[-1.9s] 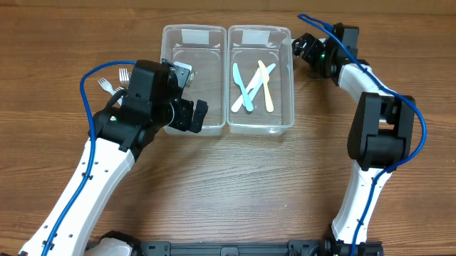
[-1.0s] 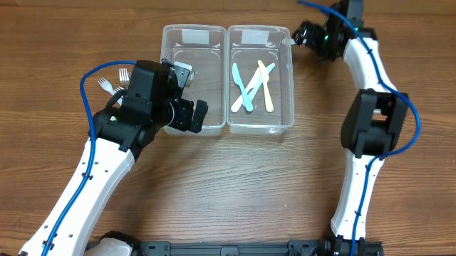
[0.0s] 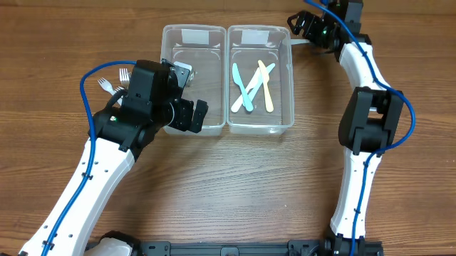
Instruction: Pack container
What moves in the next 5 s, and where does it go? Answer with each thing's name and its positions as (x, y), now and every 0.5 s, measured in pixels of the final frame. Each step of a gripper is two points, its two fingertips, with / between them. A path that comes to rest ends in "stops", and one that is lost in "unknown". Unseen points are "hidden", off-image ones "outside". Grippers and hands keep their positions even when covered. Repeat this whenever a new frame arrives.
pale blue plastic knife: (318, 42) (318, 44) (318, 55) (318, 65) (318, 72) stops
robot's right gripper: (289, 21)/(308, 30) (290, 27)/(310, 37) (295, 42)/(316, 53) (318, 56)/(343, 70) (330, 31)/(357, 47) (315, 47)/(345, 56) (309, 62)/(337, 69) (312, 67)/(341, 67) (311, 76)/(338, 69) (313, 81)/(333, 79) (318, 81)/(339, 81)

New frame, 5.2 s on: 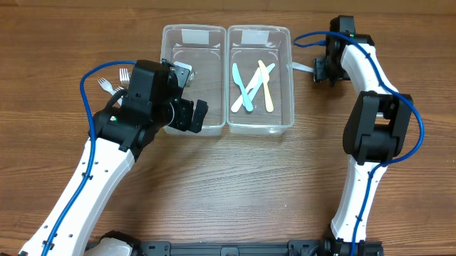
pale blue plastic knife: (318, 72) (318, 71) (316, 76) (316, 85) (320, 89) (317, 81) (311, 62) (305, 43) (287, 67) (271, 87) (271, 87)
robot's left gripper: (171, 98)/(206, 109) (171, 98)/(206, 109) (171, 98)/(206, 109) (171, 98)/(206, 109) (171, 98)/(206, 109) (171, 98)/(206, 109) (171, 98)/(206, 109) (171, 98)/(206, 109) (171, 98)/(206, 109) (174, 97)/(209, 108) (104, 130)/(142, 118)
robot's right gripper: (320, 77)/(341, 76) (304, 75)/(329, 66) (302, 81)/(320, 76) (315, 96)/(328, 99) (316, 102)/(320, 103) (315, 99)/(320, 100) (318, 86)/(322, 88) (296, 59)/(302, 60) (264, 78)/(274, 79) (264, 61)/(298, 63) (371, 21)/(406, 42)

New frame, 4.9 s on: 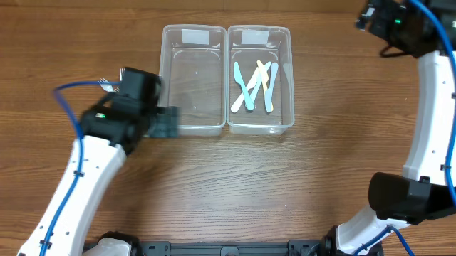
shiny metal fork: (129, 101) (129, 101) (129, 101) (129, 101) (129, 101) (130, 100) (128, 88) (144, 76) (189, 80) (197, 83) (197, 83)
dark metal fork: hidden (136, 101) (136, 101) (136, 101) (136, 101) (134, 100) (131, 88) (145, 76) (187, 82) (187, 88) (187, 88)
robot's left gripper: (130, 122)/(169, 121) (67, 143)/(92, 119) (105, 98)/(132, 91) (124, 96)/(138, 94) (127, 96)/(136, 95) (135, 98)/(136, 98) (118, 67)/(118, 67) (169, 61)/(169, 61) (192, 70)/(193, 70) (167, 61)/(192, 65) (119, 88)/(141, 80)
robot's right gripper: (364, 17)/(400, 36) (375, 23)/(410, 44) (373, 31)/(408, 51) (370, 40)/(405, 60) (369, 42)/(405, 63) (369, 43)/(404, 64) (369, 43)/(404, 64) (369, 43)/(404, 64) stops

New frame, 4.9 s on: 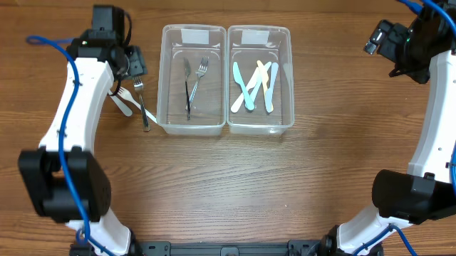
shiny metal fork: (142, 103) (142, 103) (144, 101) (144, 89) (185, 62) (186, 86) stops
white plastic fork: (136, 105) (137, 104) (141, 99) (144, 89) (189, 62) (194, 85) stops
robot's left gripper: (113, 75)/(138, 67) (136, 107)/(153, 98) (145, 104)/(147, 103) (137, 86)/(138, 85) (189, 53)/(189, 53) (183, 78)/(205, 77) (124, 66)/(154, 56) (113, 104)/(131, 89) (121, 105)/(128, 100) (123, 102)/(124, 102) (108, 98)/(118, 92)

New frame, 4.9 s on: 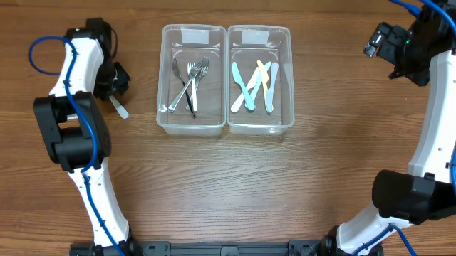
robot's left gripper: (111, 100)/(121, 94) (100, 90)/(108, 86) (95, 89)/(111, 80) (99, 94)/(113, 86) (105, 94)/(109, 92) (106, 94)/(107, 94) (92, 97)/(110, 88) (93, 85)/(108, 78) (95, 87)/(108, 80) (93, 90)/(107, 83) (92, 91)/(108, 84)
robot's right gripper: (367, 50)/(403, 70) (367, 51)/(403, 71) (366, 53)/(402, 74) (366, 54)/(402, 75) (366, 55)/(402, 75) (366, 55)/(402, 76) (366, 56)/(402, 76) (365, 58)/(401, 79) stops

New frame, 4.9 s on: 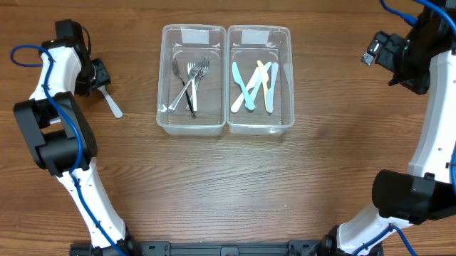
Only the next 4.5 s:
pale blue plastic fork: (106, 96) (105, 97) (104, 94) (116, 72) (179, 58) (200, 90) (204, 97) stops
robot's left gripper: (93, 90)/(106, 84) (95, 90)/(106, 85) (99, 91)/(104, 88) (108, 57)/(114, 55) (187, 33)/(193, 34) (182, 48)/(212, 50) (89, 5)/(146, 5) (5, 35)/(80, 24) (9, 33)/(84, 23) (9, 33)/(84, 23)
robot's right gripper: (365, 61)/(401, 81) (364, 62)/(400, 83) (364, 62)/(400, 82) (364, 62)/(400, 83) (364, 62)/(400, 82) (366, 53)/(402, 73) (355, 26)/(397, 35) (386, 76)/(445, 71) (374, 87)/(428, 85) (384, 80)/(441, 82)

